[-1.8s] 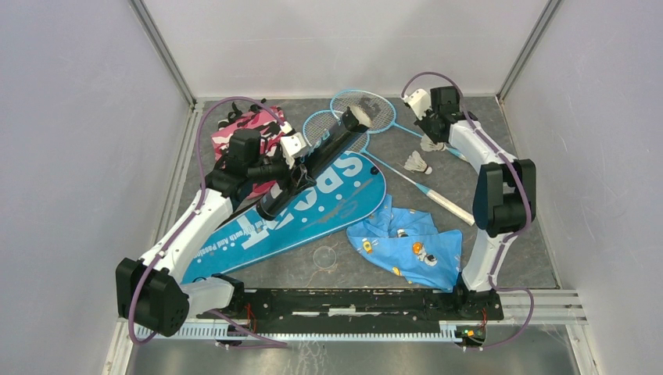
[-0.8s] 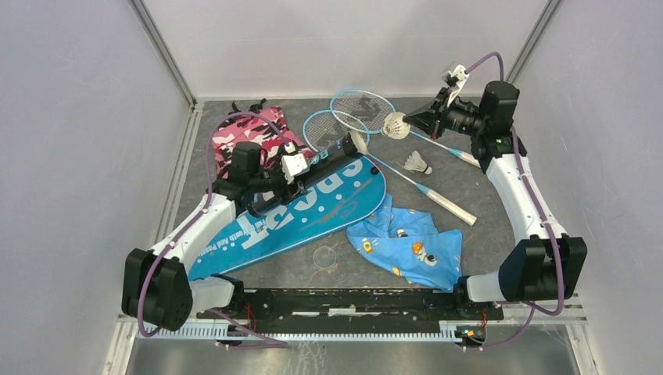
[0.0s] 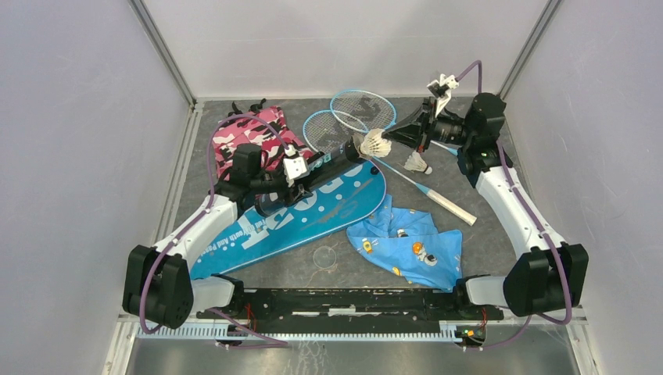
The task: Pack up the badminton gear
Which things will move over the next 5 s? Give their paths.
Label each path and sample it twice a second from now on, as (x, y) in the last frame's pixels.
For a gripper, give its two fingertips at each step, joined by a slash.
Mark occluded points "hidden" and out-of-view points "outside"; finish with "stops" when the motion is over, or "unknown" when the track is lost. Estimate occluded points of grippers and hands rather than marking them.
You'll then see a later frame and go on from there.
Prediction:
white shuttlecock: (374, 144) (370, 154) (371, 157) (371, 161) (371, 164) (369, 160) (361, 150) (356, 140) stops
white shuttlecock: (417, 164) (417, 164) (417, 164) (417, 164) (417, 164) (417, 164) (417, 164) (417, 164) (418, 164) (422, 165) (432, 167)
robot's right gripper: (383, 133)/(383, 133) (373, 146)/(374, 144) (375, 148)/(380, 137) (375, 152)/(382, 135) (365, 161)/(371, 143) (378, 151)/(389, 127) (402, 129)/(423, 110) (399, 149)/(419, 133) (400, 159)/(420, 143) (412, 158)/(429, 143) (429, 166)/(439, 157)

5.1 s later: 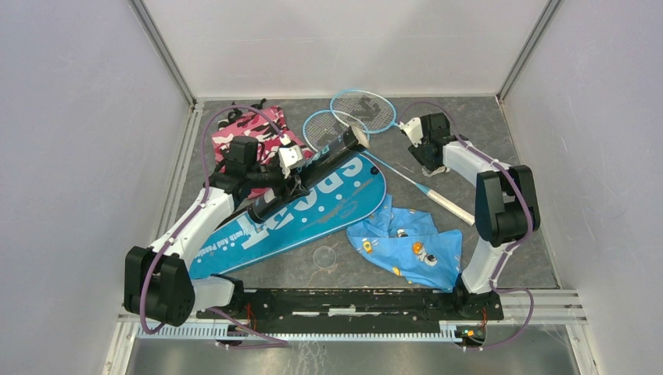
black shuttlecock tube: (306, 175) (306, 175) (305, 176) (304, 175) (305, 183) (307, 185) (310, 187) stops
white shuttlecock: (355, 140) (355, 140) (355, 142) (354, 143) (356, 154) hidden hidden hidden hidden hidden hidden
white shuttlecock: (433, 168) (435, 170) (427, 152) (408, 134) (387, 140) (383, 148) (380, 158) (376, 165) (371, 168) stops
robot's left gripper: (302, 173)/(310, 192) (303, 173)/(310, 192) (302, 173)/(309, 192) (300, 172)/(307, 191) (301, 181)/(307, 200) (304, 180)/(309, 200) (308, 185)/(310, 206) stops
robot's right gripper: (431, 167)/(440, 159) (440, 163)/(440, 163) (437, 147)/(437, 147) (412, 125)/(412, 125) (393, 128)/(393, 128) (380, 143)/(380, 143) (374, 157)/(376, 150) (372, 162)/(376, 147) (369, 166)/(374, 144) (365, 167)/(373, 141) (369, 168)/(378, 140)

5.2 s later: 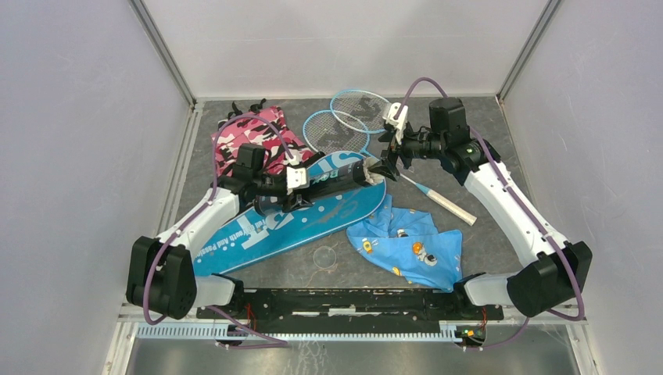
black shuttlecock tube: (314, 189) (314, 190) (315, 191) (313, 189) (305, 178) (294, 164) (289, 159) stops
white shuttlecock: (370, 172) (370, 175) (370, 177) (368, 174) (358, 152) (349, 132) hidden hidden hidden hidden hidden
robot's left gripper: (312, 183)/(313, 204) (312, 184)/(313, 205) (313, 185)/(314, 206) (310, 185)/(312, 206) (299, 173)/(305, 192) (288, 162)/(299, 176) stops
robot's right gripper: (369, 168)/(379, 139) (365, 172)/(372, 146) (362, 177)/(370, 149) (389, 154)/(401, 127) (387, 180)/(396, 150) (355, 228)/(350, 201) (342, 263)/(333, 246) (340, 271)/(332, 259) (337, 271)/(331, 263) (334, 267)/(334, 266) (335, 236)/(335, 236)

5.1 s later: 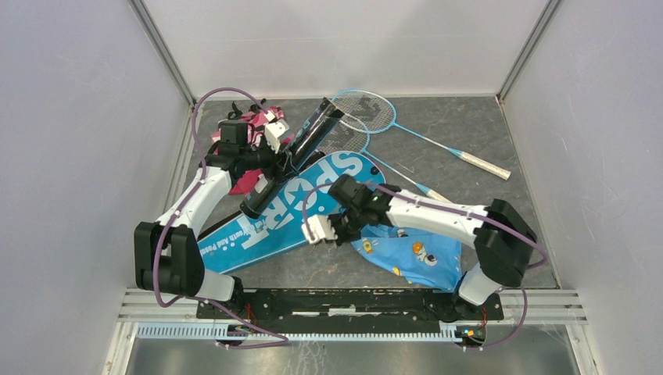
black shuttlecock tube: (291, 159) (298, 169) (306, 179) (310, 186) stops
white shuttlecock: hidden hidden (358, 151) (361, 158) (363, 162) stops
clear plastic tube lid: hidden hidden (385, 134) (379, 141) (371, 152) (368, 157) (368, 159) (367, 160) (367, 161) stops
robot's left gripper: (287, 159)/(298, 172) (290, 163)/(300, 177) (299, 174)/(305, 191) (308, 184)/(311, 203) stops
robot's right gripper: (334, 241)/(334, 241) (369, 173)/(369, 173) (386, 144)/(386, 144) (379, 149)/(379, 149) (375, 160)/(375, 160) (372, 167)/(372, 167) (371, 171)/(371, 171) (370, 173)/(370, 173) (369, 176)/(368, 173) (369, 181)/(368, 171) (369, 182)/(368, 166)

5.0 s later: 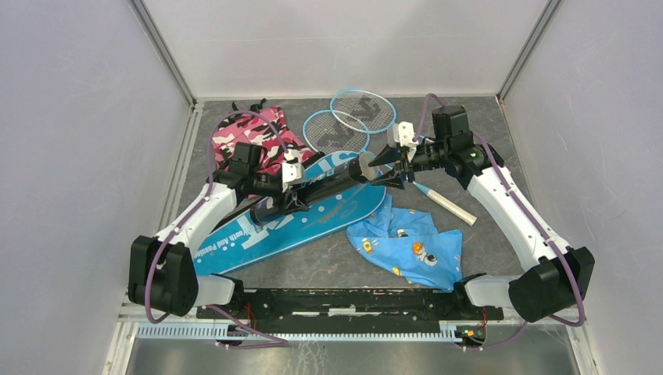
black shuttlecock tube: (312, 190) (310, 193) (309, 196) (309, 196) (309, 195) (301, 187) (294, 180) (286, 172) (289, 172) (299, 178) (306, 183)
white shuttlecock: (364, 167) (364, 171) (366, 175) (366, 176) (366, 176) hidden hidden hidden hidden (350, 147) (357, 156)
clear plastic tube lid: (368, 166) (369, 169) (371, 174) (368, 188) (365, 201) hidden hidden hidden hidden (379, 151) (374, 146)
robot's left gripper: (308, 188)/(310, 208) (307, 190)/(309, 210) (306, 192)/(308, 212) (310, 193)/(310, 214) (308, 192)/(309, 212) (285, 172)/(292, 191) (275, 168)/(286, 183) (275, 167)/(287, 182) (282, 168)/(291, 184) (295, 174)/(300, 193) (304, 181)/(306, 200)
robot's right gripper: (369, 182)/(368, 165) (370, 190)/(368, 165) (372, 192)/(369, 170) (379, 186)/(378, 169) (382, 183)/(382, 172) (375, 192)/(377, 180) (365, 206)/(365, 195) (368, 208)/(368, 203) (370, 196)/(370, 196) (381, 162)/(381, 162) (377, 156)/(377, 156)

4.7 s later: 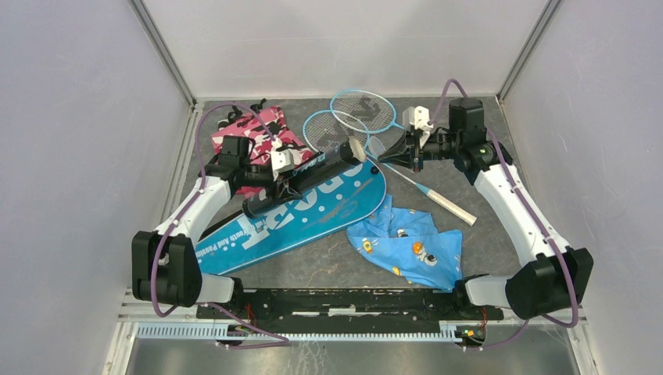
black shuttlecock tube: (302, 180) (308, 185) (308, 186) (308, 187) (308, 188) (308, 190) (308, 193) (304, 195) (300, 190) (287, 170) (281, 161)
white shuttlecock: (353, 151) (358, 159) (358, 161) (359, 161) (359, 162) (359, 165) (359, 170) (357, 172) hidden hidden hidden
clear plastic tube lid: (376, 147) (372, 148) (364, 159) (364, 159) (364, 160) (364, 163) (364, 169) (361, 170) (356, 164) (342, 136) (335, 123)
robot's left gripper: (300, 176)/(303, 196) (306, 182)/(307, 202) (306, 183)/(308, 203) (307, 184)/(308, 203) (307, 185)/(308, 204) (306, 186)/(307, 206) (306, 190)/(306, 210) (305, 192)/(305, 211) (303, 189)/(305, 207) (296, 174)/(302, 192) (256, 158)/(269, 172)
robot's right gripper: (378, 158)/(378, 158) (373, 160)/(373, 160) (368, 168)/(368, 168) (366, 168)/(366, 168) (365, 171)/(365, 170) (365, 179)/(364, 171) (365, 184)/(363, 166) (362, 186)/(360, 166) (359, 179)/(358, 168) (372, 176)/(374, 150) (380, 178)/(385, 152)

